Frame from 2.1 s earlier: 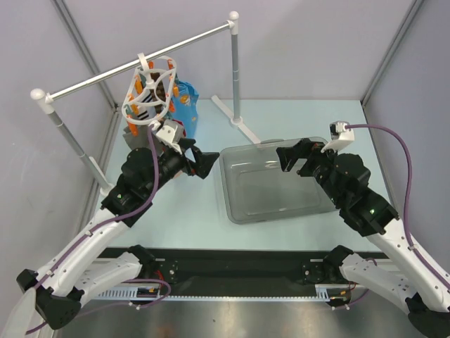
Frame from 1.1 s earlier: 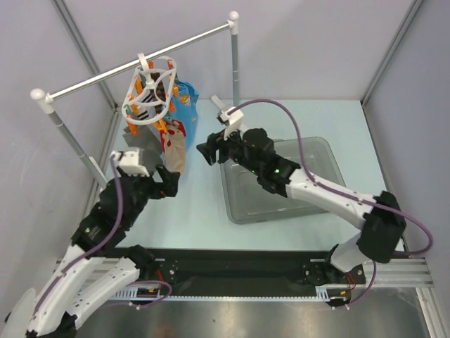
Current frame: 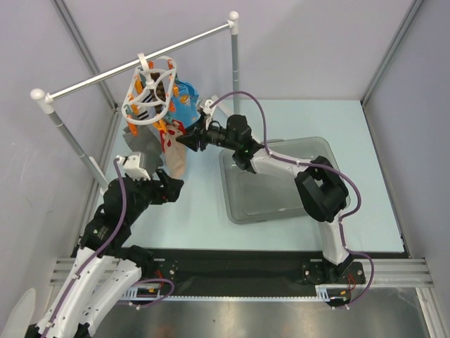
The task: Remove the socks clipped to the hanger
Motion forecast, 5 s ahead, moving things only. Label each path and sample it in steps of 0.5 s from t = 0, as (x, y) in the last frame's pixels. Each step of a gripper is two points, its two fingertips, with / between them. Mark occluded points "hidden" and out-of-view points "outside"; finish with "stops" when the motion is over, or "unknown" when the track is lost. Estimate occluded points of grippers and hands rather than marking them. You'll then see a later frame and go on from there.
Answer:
red and beige reindeer sock: (174, 146) (176, 148) (176, 151) (175, 151) (173, 152) (174, 151) (175, 152) (176, 152) (181, 167) (192, 189) (199, 190)
robot's left gripper: (162, 181)/(182, 180) (167, 176)/(185, 176) (169, 169)/(188, 172) (177, 166)/(186, 167) (182, 173)/(182, 173) (185, 175)/(185, 175) (186, 176)/(186, 176) (187, 176)/(187, 176) (187, 176)/(187, 176) (192, 179)/(192, 179) (199, 184)/(199, 184)
robot's right gripper: (177, 138)/(180, 133) (182, 135)/(182, 135) (181, 151)/(181, 151) (176, 153)/(176, 153) (179, 148)/(185, 141) (176, 120)/(186, 108) (165, 129)/(174, 113) (159, 122)/(165, 112) (160, 115)/(161, 112) (174, 140)/(184, 125) (202, 188)/(208, 164)

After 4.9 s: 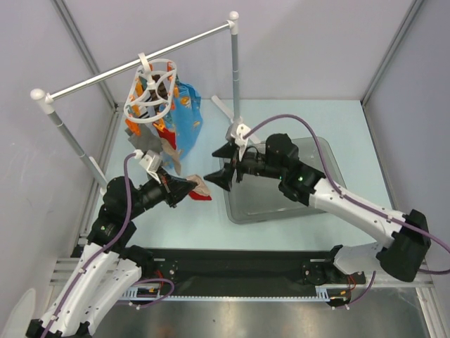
red and beige reindeer sock: (198, 189) (205, 192) (237, 191) (291, 197) (295, 198) hidden (295, 198) stops
red and beige reindeer sock: (169, 148) (169, 149) (168, 149) (169, 149) (169, 150) (171, 151) (176, 153) (184, 156) (191, 154) stops
robot's left gripper: (197, 182)/(197, 182) (205, 185)/(205, 185) (188, 169)/(200, 175) (160, 177)/(180, 174) (151, 183)/(171, 178) (134, 185)/(155, 180) (152, 181)/(171, 179) (170, 174)/(187, 176) (179, 170)/(194, 173) (186, 164)/(197, 167) (193, 170)/(193, 170)
robot's right gripper: (204, 177)/(212, 155) (197, 192)/(199, 186) (241, 175)/(241, 175) (285, 170)/(303, 172) (204, 162)/(220, 153) (164, 160)/(172, 153) (173, 152)/(173, 152) (182, 154)/(182, 154) (187, 156)/(187, 156) stops

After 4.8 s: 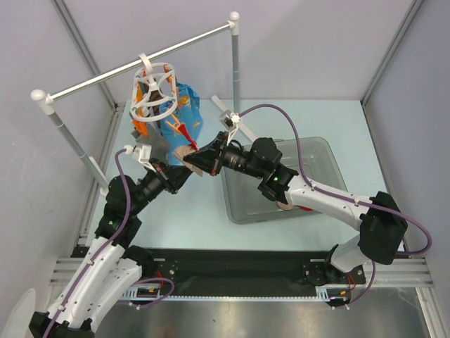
red and beige reindeer sock: (188, 151) (189, 153) (189, 153) (188, 149) (188, 150) (184, 155) (180, 155) (181, 156) (181, 157) (181, 159) (188, 178)
robot's left gripper: (194, 167)/(194, 167) (186, 174)/(195, 176) (184, 169)/(200, 172) (194, 168)/(194, 168) (184, 168)/(198, 172) (189, 163)/(198, 165) (189, 166)/(189, 166) (189, 167)/(189, 167) (190, 168)/(190, 168) (191, 168)/(191, 168) (195, 182)/(195, 182)
robot's right gripper: (184, 157)/(184, 157) (188, 156)/(188, 156) (187, 157)/(187, 157) (186, 156)/(191, 151) (188, 143)/(188, 143) (183, 152)/(183, 152) (174, 144)/(185, 134) (163, 131)/(175, 121) (156, 135)/(167, 125) (162, 123)/(163, 123) (159, 127)/(165, 123)

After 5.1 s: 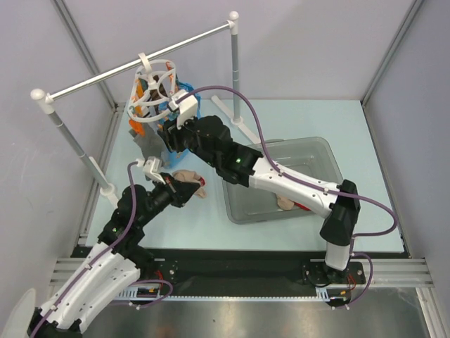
red and beige reindeer sock: (189, 182) (230, 184) (279, 189) stops
grey sock: (150, 149) (151, 150) (149, 149) (149, 149) (148, 149) (153, 152) (166, 155) (182, 156) (184, 153) stops
grey sock: (148, 144) (148, 144) (147, 144) (147, 144) (147, 144) (149, 144) (157, 145) (170, 147) (166, 147) (162, 147) (161, 149)
robot's left gripper: (199, 184)/(199, 184) (238, 186)/(238, 186) (261, 173)/(281, 179) (165, 167)/(187, 165) (140, 170)/(162, 163) (159, 157)/(159, 157) (178, 162)/(178, 162) (195, 164)/(195, 164) (195, 158)/(195, 158) (188, 161)/(197, 161) (145, 136)/(166, 129)
robot's right gripper: (159, 131)/(169, 123) (216, 151)/(241, 137) (266, 147)/(292, 139) (240, 158)/(265, 148) (241, 157)/(265, 147) (245, 158)/(268, 148) (224, 141)/(246, 131) (201, 147)/(216, 136) (200, 186)/(214, 168) (199, 172)/(199, 172) (198, 173)/(198, 173)

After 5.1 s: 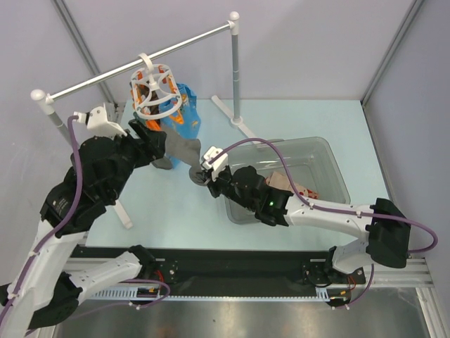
grey sock: (186, 151) (188, 151) (190, 150) (190, 150) (192, 155) (204, 161) (265, 169) hidden (299, 189) stops
robot's left gripper: (144, 139)/(165, 132) (145, 136)/(164, 132) (153, 131)/(169, 129) (151, 127)/(166, 126) (153, 123)/(165, 123) (160, 122)/(160, 122) (161, 122)/(161, 122) (162, 122)/(162, 122) (162, 123)/(163, 123) (163, 124)/(164, 124) (158, 123)/(163, 123)
robot's right gripper: (198, 173)/(198, 173) (199, 173)/(199, 173) (202, 168)/(202, 168) (202, 169)/(202, 169) (203, 170)/(203, 170) (204, 170)/(204, 170) (253, 163)/(253, 163) (276, 174)/(294, 173) (191, 168)/(207, 151) (159, 164)/(172, 147) (159, 151)/(159, 151)

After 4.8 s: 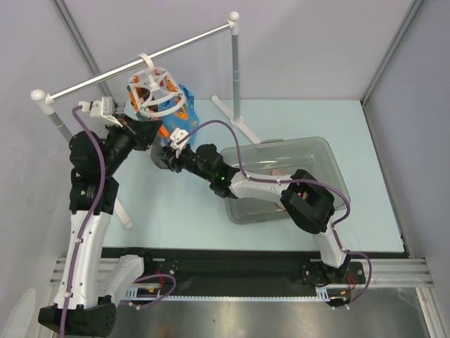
grey sock: (161, 151) (168, 153) (190, 139) (193, 142) (189, 150) (181, 157) (181, 159) (181, 160) (181, 160) (181, 161) (182, 165)
robot's left gripper: (159, 121)/(161, 121) (155, 130)/(168, 129) (144, 135)/(160, 132) (149, 131)/(160, 129) (150, 128)/(155, 126) (161, 124)/(166, 123) (155, 127)/(164, 125) (149, 121)/(159, 118) (154, 119)/(163, 117) (156, 117)/(164, 115) (160, 117)/(165, 115)
robot's right gripper: (158, 155)/(162, 149) (167, 155)/(167, 155) (196, 143)/(196, 143) (203, 142)/(203, 142) (195, 153)/(195, 153) (185, 160)/(185, 160) (184, 163)/(184, 163) stops

